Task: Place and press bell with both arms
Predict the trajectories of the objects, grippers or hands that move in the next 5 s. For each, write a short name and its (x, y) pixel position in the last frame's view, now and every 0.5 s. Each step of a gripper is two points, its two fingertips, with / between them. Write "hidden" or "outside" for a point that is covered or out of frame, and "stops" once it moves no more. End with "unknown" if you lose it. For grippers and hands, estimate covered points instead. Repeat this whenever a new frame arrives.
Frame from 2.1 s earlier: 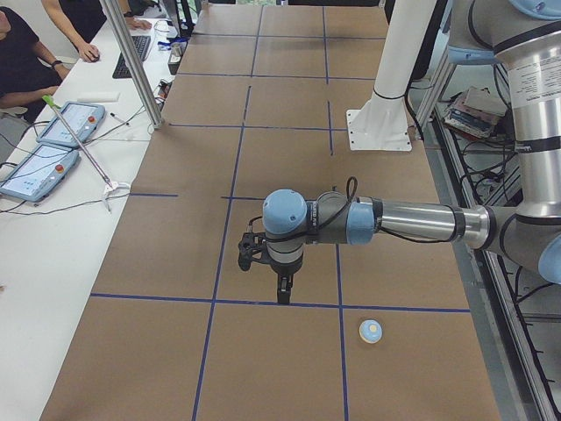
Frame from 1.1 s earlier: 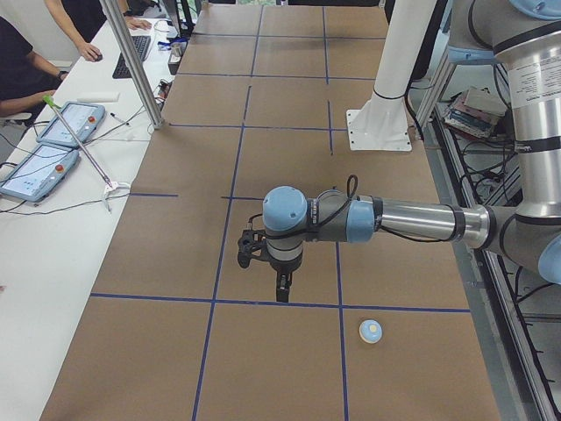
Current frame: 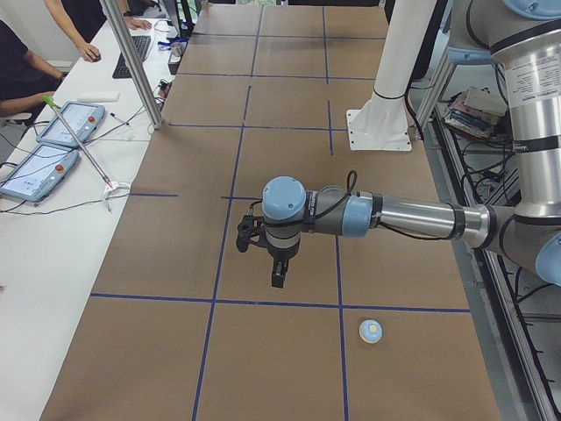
small blue bell: (371, 331) (371, 331) (371, 331) (371, 331) (371, 331) (371, 331) (371, 331) (371, 331) (371, 331) (371, 329) (358, 300)
robot's left gripper: (280, 284)/(286, 254) (288, 279)/(294, 251) (311, 295)/(316, 267) (324, 322)/(328, 294) (350, 331)/(352, 303) (363, 339)/(366, 311) (368, 342)/(372, 314) (370, 344)/(373, 316) (368, 344)/(372, 317) stops

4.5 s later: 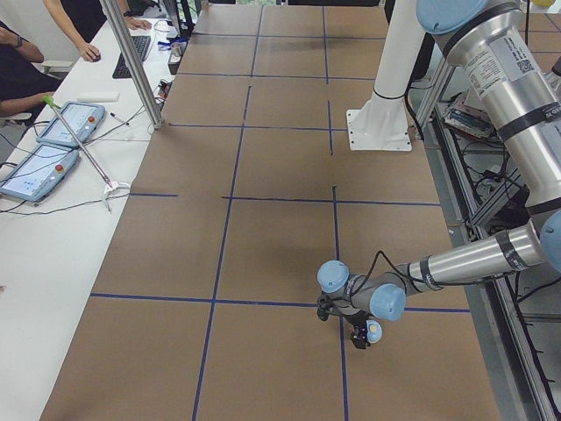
small blue bell: (372, 332) (359, 302) (346, 273) (336, 250) hidden hidden hidden (271, 118) (268, 121) (264, 123) (261, 125)
robot's left gripper: (368, 345)/(371, 317) (368, 344)/(371, 320) (358, 316)/(362, 298) (332, 257)/(336, 240) (309, 218)/(311, 202) (284, 172)/(286, 157) (277, 140)/(277, 128) (270, 126)/(270, 116) (267, 128)/(266, 119) (265, 131)/(264, 122) (261, 128)/(261, 116)

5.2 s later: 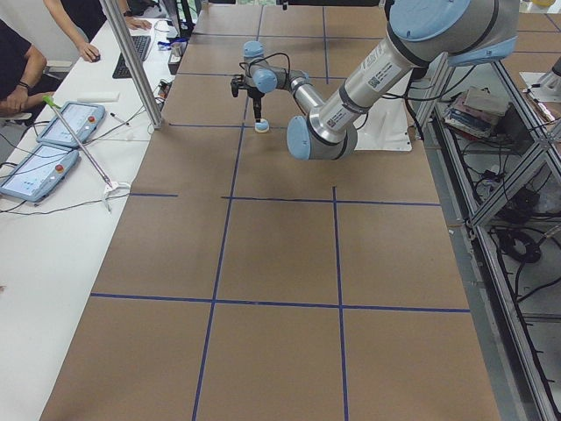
robot's left gripper: (259, 123)/(259, 110) (255, 120)/(255, 104) (254, 135)/(255, 117) (257, 157)/(261, 138) (261, 169)/(265, 149) (262, 170)/(266, 150) (263, 168)/(266, 148) (263, 168)/(266, 148) (263, 167)/(266, 147) (263, 168)/(266, 148) (264, 174)/(268, 155)
robot's right gripper: (285, 13)/(281, 8) (279, 16)/(276, 11) (268, 35)/(268, 30) (264, 69)/(267, 65) (267, 103)/(269, 102) (267, 117)/(267, 117) (263, 119)/(263, 119) (260, 122)/(260, 122) (260, 123)/(260, 123) (257, 113)/(257, 113) (259, 73)/(260, 73)

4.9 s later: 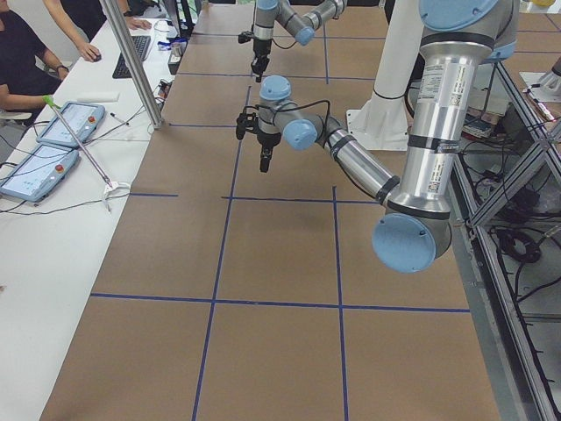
robot's left gripper: (264, 173)/(268, 153) (262, 186)/(268, 166) (259, 216)/(269, 196) (260, 246)/(273, 223) (269, 269)/(281, 242) (276, 296)/(281, 264) (283, 300)/(286, 268) stops
robot's right gripper: (258, 82)/(258, 82) (264, 47)/(269, 43) (273, 20)/(275, 16) (283, 7)/(283, 2) outside (292, 2)/outside stops

